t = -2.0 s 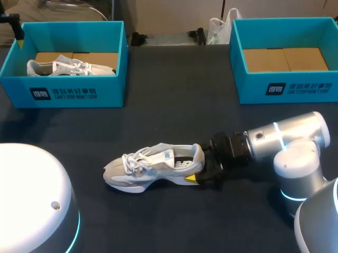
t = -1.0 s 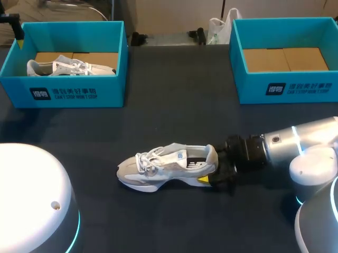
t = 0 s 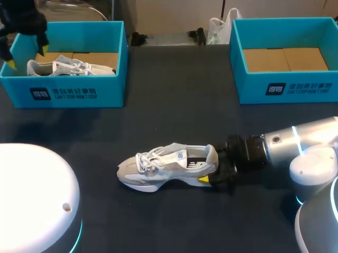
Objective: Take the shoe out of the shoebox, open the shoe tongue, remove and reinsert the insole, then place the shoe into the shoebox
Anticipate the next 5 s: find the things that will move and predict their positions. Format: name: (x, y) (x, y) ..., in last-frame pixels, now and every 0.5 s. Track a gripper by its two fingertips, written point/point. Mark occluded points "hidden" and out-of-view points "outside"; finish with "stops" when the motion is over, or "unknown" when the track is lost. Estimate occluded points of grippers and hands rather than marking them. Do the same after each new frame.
robot's left gripper: (41, 57)/(15, 69) (60, 67)/(47, 84) (70, 82)/(73, 97) (81, 94)/(101, 107) (104, 121)/(135, 126) (117, 128)/(149, 131) (146, 143)/(177, 144) (161, 150)/(191, 152) (161, 156)/(189, 160) (158, 158)/(183, 163) (163, 156)/(176, 158)

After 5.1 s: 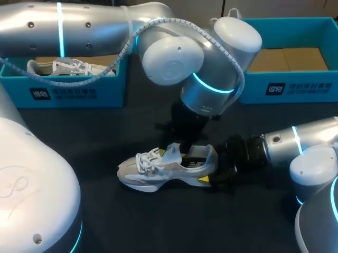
robot's left gripper: (162, 155)/(174, 157) (157, 150)/(159, 151) (128, 152)/(130, 153) (114, 166)/(127, 166) (108, 160)/(126, 159) (113, 135)/(135, 137) (141, 125)/(143, 126) (148, 123)/(148, 123) (167, 129)/(167, 129) (180, 144)/(180, 145) (193, 147)/(193, 147)

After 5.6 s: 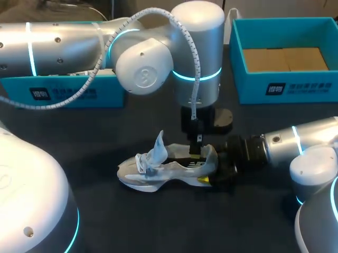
blue and black insole: (171, 169) (171, 169) (171, 169) (171, 169) (171, 170) (171, 169) (172, 168) (172, 168) (172, 166) (171, 163) (172, 161)
robot's left gripper: (195, 157)/(195, 158) (192, 162)/(192, 162) (186, 169)/(186, 169) (175, 172)/(175, 173) (175, 172)/(174, 180) (177, 170)/(176, 178) (176, 165)/(177, 172) (177, 165)/(177, 168) (177, 163)/(177, 164) (173, 158)/(173, 158) (169, 153)/(169, 154)

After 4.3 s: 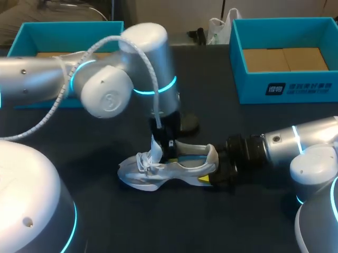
blue and black insole: (171, 164) (171, 162) (173, 160) (177, 158) (182, 157) stops
robot's left gripper: (174, 160)/(174, 161) (172, 154)/(172, 155) (172, 153)/(172, 154) (186, 150)/(186, 151) (189, 144)/(194, 161) (188, 149)/(192, 162) (191, 154)/(195, 165) (190, 148)/(198, 169) (190, 149)/(197, 167) (191, 149)/(199, 166) (191, 147)/(199, 163)

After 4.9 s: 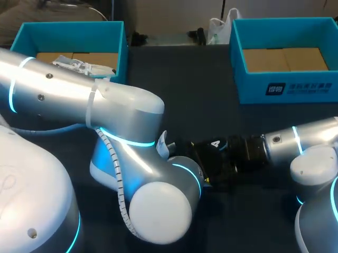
blue and black insole: (182, 157) (182, 157) (182, 157) (186, 156) (192, 154) (210, 143) (222, 125) (218, 104) (207, 87) (186, 76) (161, 68)
robot's left gripper: (191, 148)/(199, 164) (192, 146)/(199, 160) (192, 147)/(198, 160) (195, 152)/(197, 156) (203, 152)/(204, 153) (221, 143)/(222, 145) (239, 117)/(239, 118) (237, 95)/(237, 96) (218, 85)/(218, 86) (192, 61)/(192, 62) (169, 55)/(168, 56)

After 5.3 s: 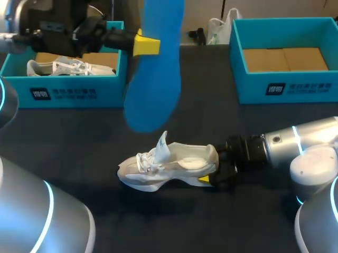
blue and black insole: (155, 61) (144, 63) stops
robot's left gripper: (157, 46)/(157, 47) (141, 48)/(141, 49) stops
robot's right gripper: (198, 179)/(197, 159) (198, 179)/(197, 159) (198, 180)/(197, 160) (203, 178)/(202, 155) (206, 174)/(205, 152) (204, 172)/(203, 150) (203, 170)/(202, 147) (199, 165)/(197, 141) (194, 156)/(191, 134) (191, 161)/(188, 140) (191, 155)/(190, 149)

